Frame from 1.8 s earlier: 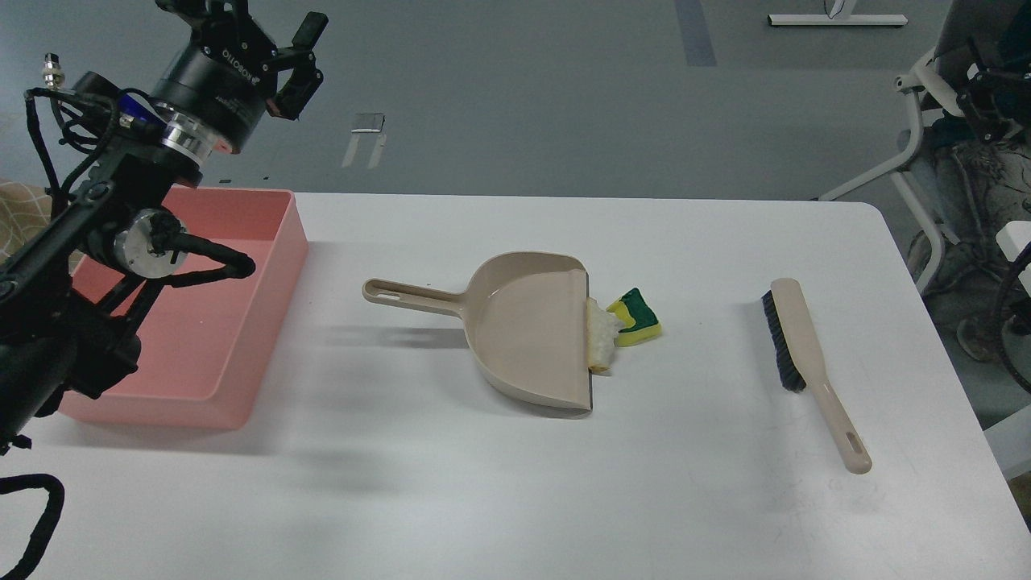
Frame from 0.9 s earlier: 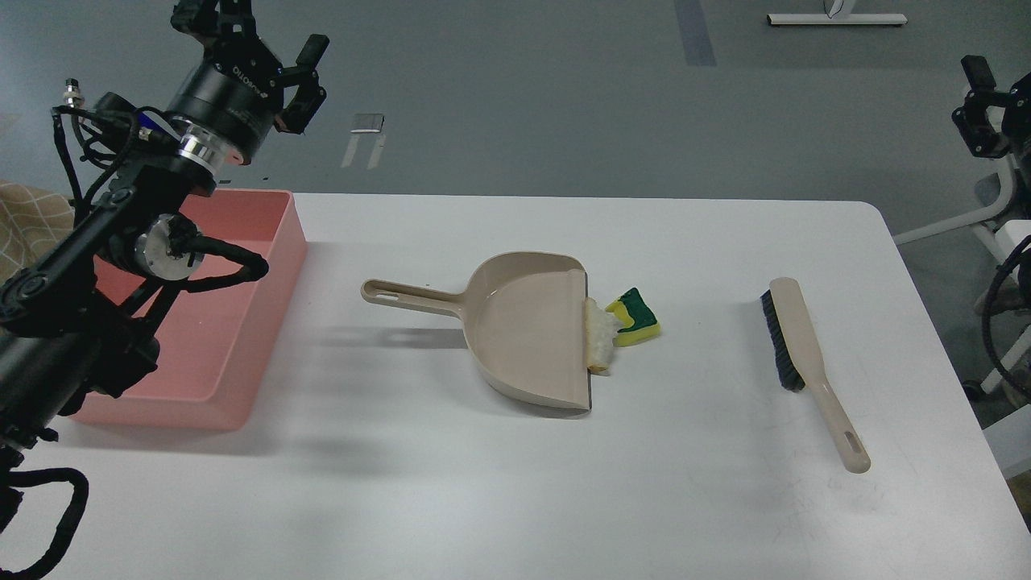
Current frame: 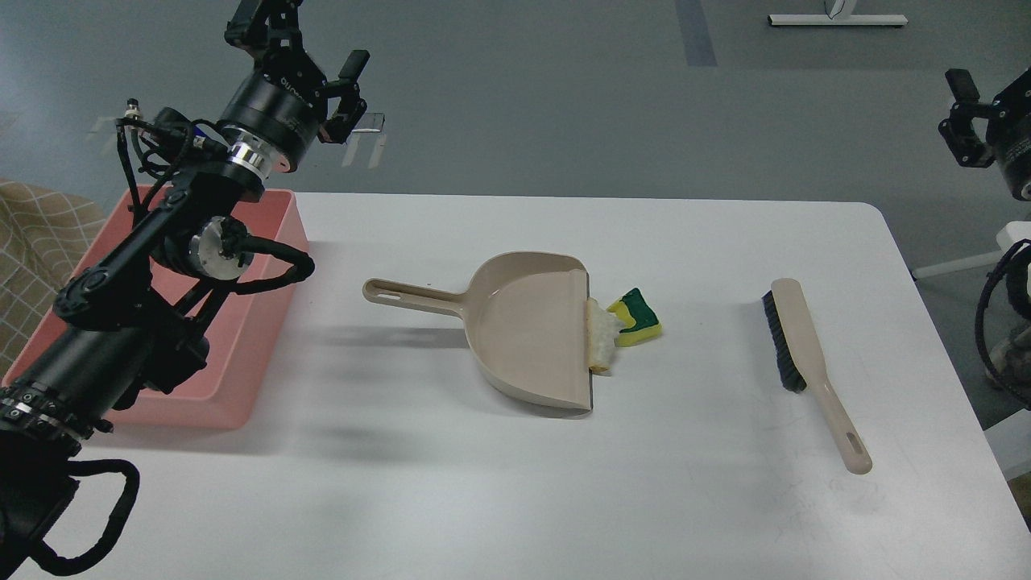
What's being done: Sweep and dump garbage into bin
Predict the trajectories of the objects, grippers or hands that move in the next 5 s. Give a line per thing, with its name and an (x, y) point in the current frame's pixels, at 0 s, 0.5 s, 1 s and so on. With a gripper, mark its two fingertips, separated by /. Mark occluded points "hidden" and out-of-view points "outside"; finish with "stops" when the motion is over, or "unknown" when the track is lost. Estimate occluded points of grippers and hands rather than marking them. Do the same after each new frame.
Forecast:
beige dustpan: (509, 324) (509, 324) (509, 324) (509, 324) (509, 324) (509, 324) (507, 326) (504, 328) (481, 313) (459, 297) (459, 295)
robot's left gripper: outside/(354, 52) outside/(381, 65) (428, 144)/(421, 190) (421, 284)/(393, 306) (391, 309)/(362, 336) (402, 282)/(376, 315) (400, 276)/(385, 297) (394, 286)/(394, 286) (374, 253)/(374, 253) (345, 222)/(345, 222) (352, 226)/(352, 226)
robot's right gripper: outside/(956, 71) outside/(943, 73) outside/(941, 73) (1007, 12)/(933, 84) (986, 19)/(916, 90) (985, 22)/(914, 92) (987, 19)/(916, 90) (988, 19)/(918, 89) (930, 93)/(906, 160) (911, 340)/(942, 389) (860, 400)/(894, 446)

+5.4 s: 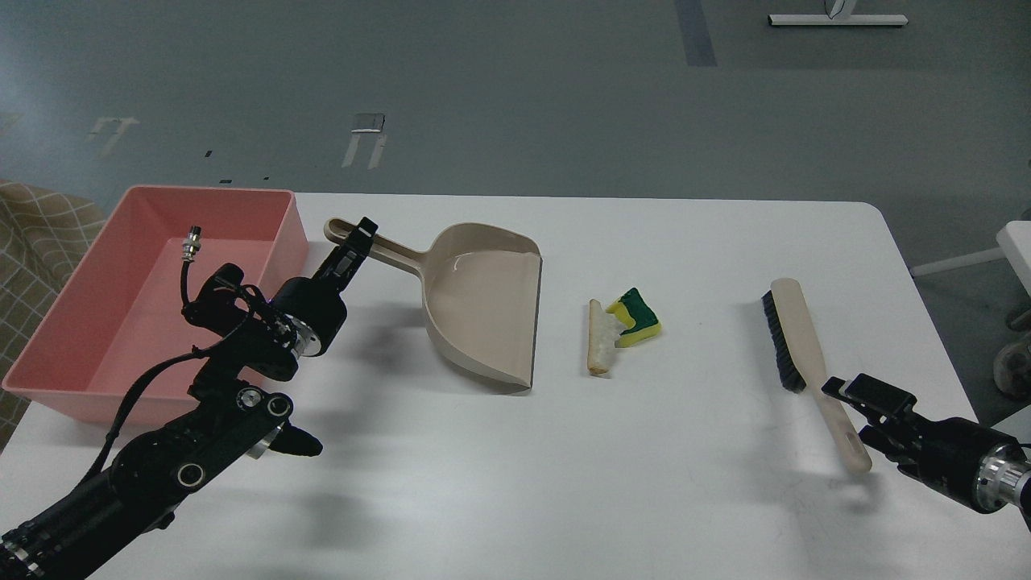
beige dustpan: (466, 296) (470, 296) (474, 295) (474, 295) (475, 295) (476, 295) (479, 299) (480, 303) stops
beige hand brush with black bristles: (809, 364) (809, 364) (809, 364) (809, 365) (810, 365) (804, 357) (746, 333) (649, 339) (639, 340) (660, 351) (681, 362)
yellow and green sponge piece: (635, 317) (635, 317) (635, 317) (635, 317) (635, 317) (635, 317) (628, 316) (594, 310) (553, 299) (530, 292) (508, 285)
triangular white bread piece: (601, 337) (601, 337) (601, 337) (601, 337) (601, 337) (601, 337) (598, 337) (578, 338) (565, 338) stops
robot's left gripper: (363, 231)/(363, 231) (365, 230)/(365, 230) (370, 231)/(370, 231) (371, 231)/(371, 231) (371, 230)/(371, 230) (371, 230)/(371, 230) (375, 234)/(375, 234) (375, 252)/(375, 252) stops
robot's right gripper: (827, 388)/(859, 433) (831, 390)/(876, 425) (812, 397)/(862, 420) (810, 410)/(850, 424) (810, 417)/(828, 423) (821, 418)/(821, 418) (761, 406)/(761, 406) (662, 393)/(662, 393) (602, 357)/(602, 357) (672, 330)/(672, 330) (707, 417)/(707, 417)

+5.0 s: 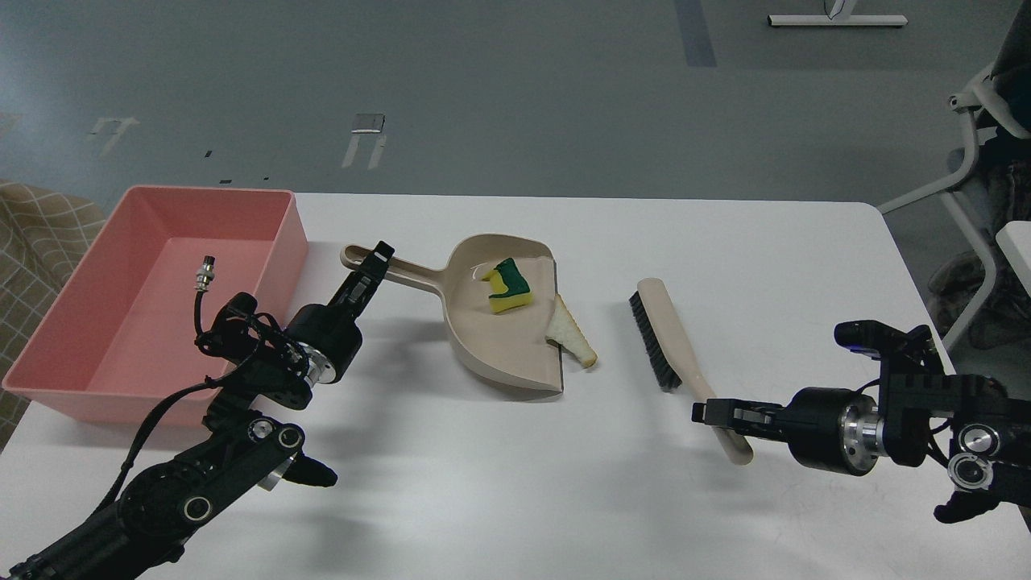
beige dustpan: (485, 304) (501, 311) (501, 308) (459, 258) (349, 143) (194, 150) (60, 172) (65, 201) (68, 133) (160, 71) (404, 187)
beige hand brush with black bristles: (681, 362) (613, 352) (662, 327) (785, 338) (796, 354) (791, 354) stops
yellow and green sponge piece: (507, 285) (517, 291) (510, 291) (467, 242) (355, 125) (193, 129) (59, 148) (173, 221) (237, 263) (251, 275) (251, 275)
triangular white bread piece: (569, 333) (557, 339) (523, 343) (485, 287) (380, 165) (222, 175) (92, 205) (161, 272) (209, 318) (227, 340) hidden
robot's left gripper: (381, 255)/(381, 255) (396, 264)/(396, 264) (394, 261)/(394, 261) (351, 229)/(351, 229) (172, 125)/(172, 125) outside outside outside outside outside (297, 112)/(297, 112)
robot's right gripper: (705, 417)/(705, 417) (623, 419)/(623, 419) (675, 338)/(675, 338) (818, 408)/(818, 408) (805, 409)/(805, 409) (800, 408)/(800, 408) stops

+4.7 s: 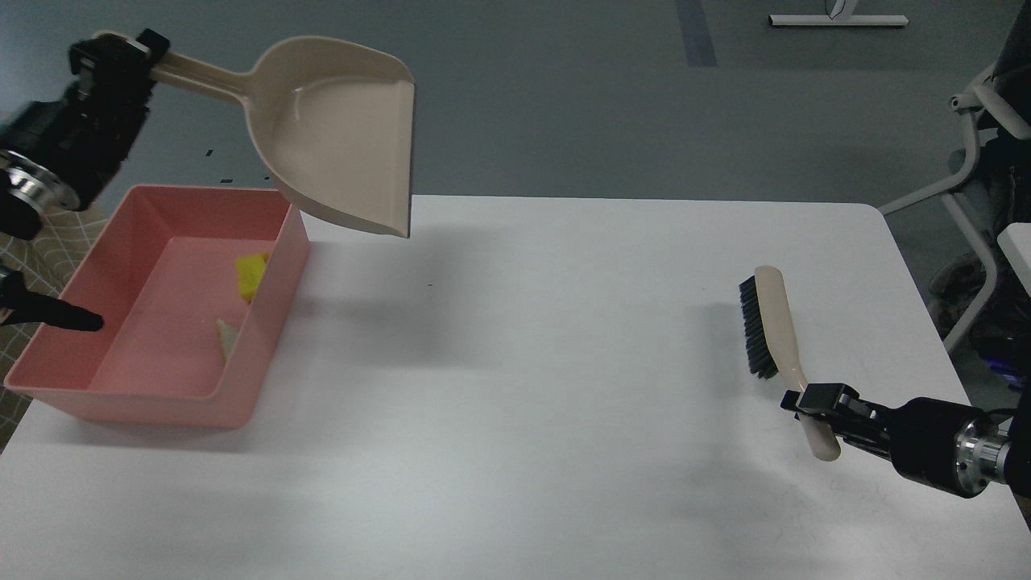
beige dustpan: (309, 122) (495, 249) (520, 288) (521, 297) (520, 306) stops
robot's left gripper: (126, 39)/(126, 39) (390, 169)/(390, 169) (418, 215)/(418, 215) (421, 228)/(403, 260) (430, 250)/(406, 289) (427, 286)/(403, 324) (412, 298)/(388, 335) (404, 293)/(380, 330) stops
robot's right gripper: (791, 408)/(791, 408) (796, 409)/(796, 409) (796, 412)/(796, 412) (796, 414)/(796, 414) (789, 409)/(789, 409) (785, 393)/(785, 393) (782, 390)/(797, 402) (789, 393)/(816, 414) (791, 389)/(836, 424) (794, 398)/(814, 413) (801, 408)/(804, 411)

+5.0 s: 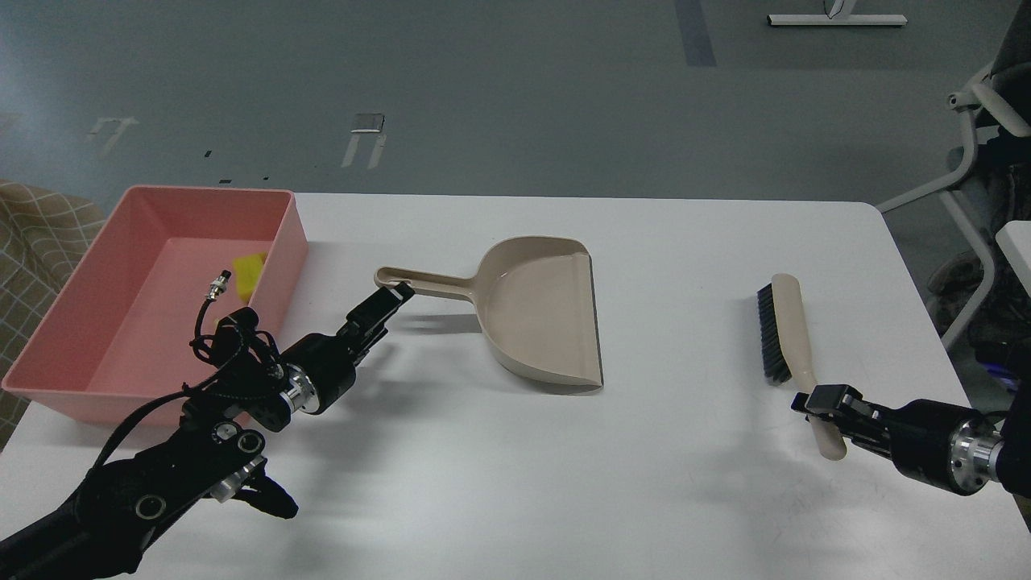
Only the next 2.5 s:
robot's left gripper: (400, 288)/(377, 325) (401, 287)/(378, 324) (391, 290)/(367, 325) (362, 281)/(340, 317) (271, 33)/(288, 100) outside
robot's right gripper: (799, 407)/(806, 413) (792, 390)/(835, 424) (807, 388)/(852, 424) (874, 355)/(920, 396) outside outside

